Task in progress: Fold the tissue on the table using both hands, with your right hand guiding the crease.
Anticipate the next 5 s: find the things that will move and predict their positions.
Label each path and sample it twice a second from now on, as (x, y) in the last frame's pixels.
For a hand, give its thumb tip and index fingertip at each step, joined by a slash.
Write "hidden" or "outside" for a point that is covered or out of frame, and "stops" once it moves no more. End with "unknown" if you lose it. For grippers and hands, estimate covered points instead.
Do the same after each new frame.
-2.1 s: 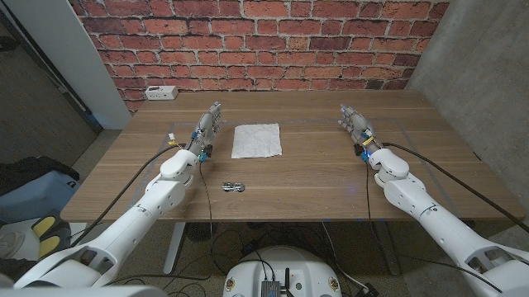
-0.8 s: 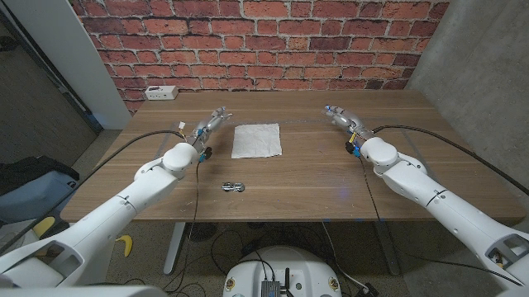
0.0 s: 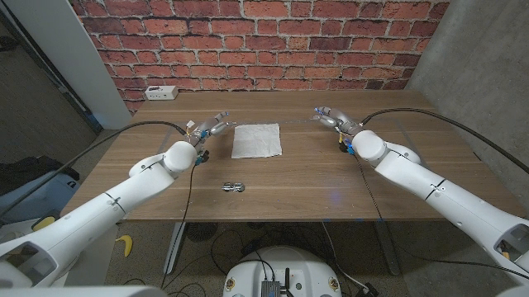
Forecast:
left robot hand: (236, 123)/(228, 113) (237, 129)/(228, 116) (236, 134)/(228, 121) (234, 139)/(227, 125) (233, 144)/(227, 129) (235, 148)/(230, 133) (234, 152)/(229, 137) (233, 154)/(231, 141) (234, 155)/(234, 143) stops
right robot hand: (312, 119)/(315, 109) (307, 123)/(309, 112) (301, 127)/(303, 116) (295, 132)/(297, 120) (289, 136)/(291, 125) (284, 142)/(286, 131) (281, 147)/(280, 135) (277, 151)/(276, 140) (274, 154)/(271, 142) stops

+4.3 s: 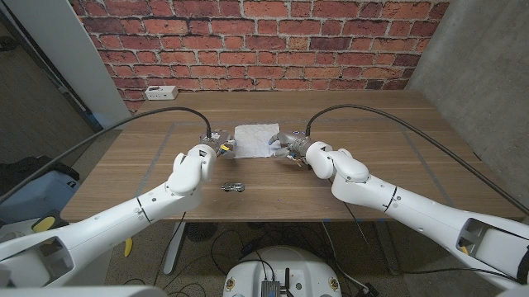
left robot hand: (235, 155)/(236, 144) (236, 154)/(237, 144) (237, 154)/(238, 145) (237, 153)/(238, 146) (237, 153)/(236, 147) (236, 153)/(235, 148) (236, 152)/(234, 146) (237, 149)/(235, 144) (238, 147)/(236, 142) (238, 145)/(236, 140) (236, 141)/(235, 137)
right robot hand: (272, 155)/(269, 144) (272, 155)/(269, 144) (272, 156)/(269, 144) (274, 156)/(271, 147) (276, 156)/(273, 149) (277, 155)/(274, 150) (280, 152)/(278, 147) (285, 147)/(284, 141) (289, 145)/(288, 139) (291, 143)/(290, 138) (290, 139)/(289, 134)

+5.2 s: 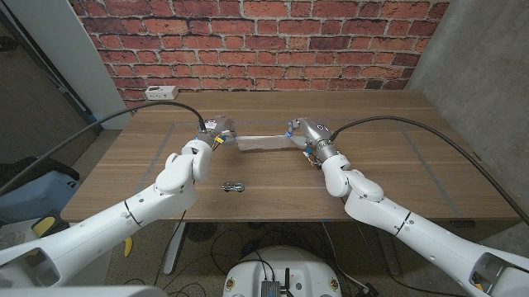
white tissue: (263, 143) (262, 141) (262, 139) (261, 138) (261, 136) (261, 134) stops
left robot hand: (236, 139)/(235, 135) (236, 137)/(234, 132) (236, 134)/(234, 129) (237, 132)/(235, 128) (237, 131)/(236, 126) (237, 130)/(238, 122) (238, 129)/(242, 111) (241, 131)/(243, 116) (247, 133)/(245, 121) (251, 134)/(246, 123) (252, 134)/(247, 125)
right robot hand: (289, 137)/(288, 132) (288, 135)/(287, 130) (286, 132)/(285, 128) (285, 131)/(283, 126) (283, 130)/(282, 125) (283, 130)/(280, 123) (281, 130)/(278, 117) (280, 131)/(277, 120) (275, 136)/(275, 124) (273, 140)/(274, 129) (274, 141)/(274, 132)

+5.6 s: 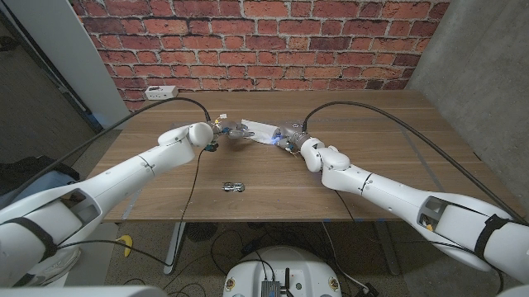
white tissue: (261, 132) (259, 132) (258, 133) (255, 133) (253, 132) (250, 132) (248, 133) (248, 133) stops
left robot hand: (254, 134)/(248, 128) (256, 136)/(249, 131) (258, 138)/(251, 133) (259, 140)/(251, 135) (260, 141)/(252, 137) (260, 142)/(252, 138) (260, 142)/(252, 138) (259, 143)/(251, 137) (254, 138)/(248, 134) (249, 130)/(242, 128) (246, 122)/(238, 122)
right robot hand: (276, 143)/(274, 137) (276, 139)/(274, 134) (276, 136)/(274, 131) (272, 132)/(269, 127) (265, 128)/(262, 123) (257, 125)/(255, 121) (250, 124)/(246, 121) (248, 124)/(245, 121) (248, 125)/(244, 122) stops

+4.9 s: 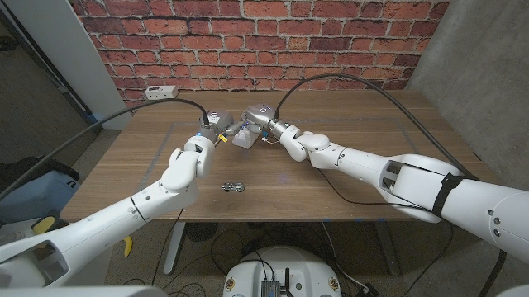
left robot hand: (246, 123)/(237, 124) (246, 117)/(239, 115) (246, 116)/(249, 111) stops
right robot hand: (247, 127)/(243, 124) (244, 130)/(240, 123) (236, 136)/(234, 125) (235, 136)/(233, 126) (233, 136)/(232, 127) (231, 143)/(229, 135) (230, 149)/(227, 144) (235, 149)/(232, 145) (242, 145)/(239, 142) (248, 144)/(245, 141) (250, 149)/(248, 146)

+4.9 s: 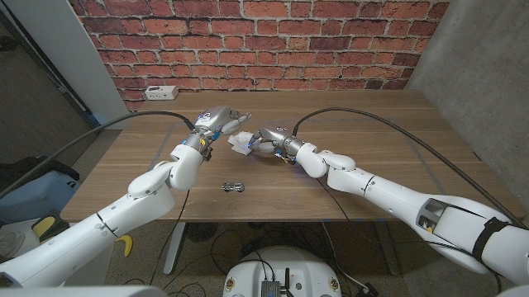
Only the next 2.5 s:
right robot hand: (250, 148)/(248, 145) (249, 154)/(246, 151) (250, 151)/(247, 148) (251, 146)/(249, 143) (257, 135)/(254, 131) (265, 125)/(262, 120)

